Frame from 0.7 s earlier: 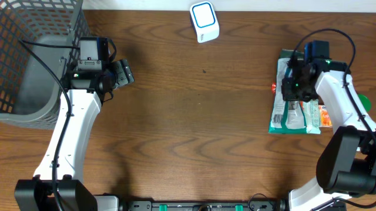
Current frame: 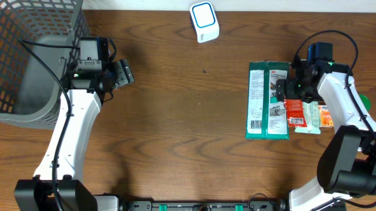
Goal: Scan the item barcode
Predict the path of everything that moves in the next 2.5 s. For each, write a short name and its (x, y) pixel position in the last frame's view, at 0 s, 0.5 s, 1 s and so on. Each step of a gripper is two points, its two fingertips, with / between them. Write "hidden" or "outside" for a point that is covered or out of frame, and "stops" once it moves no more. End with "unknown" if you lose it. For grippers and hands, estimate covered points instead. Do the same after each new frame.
robot's right gripper: (278, 95)/(305, 95) (278, 95)/(305, 95) (277, 95)/(305, 95) (279, 91)/(308, 91) (278, 78)/(315, 72) (291, 107)/(337, 95)

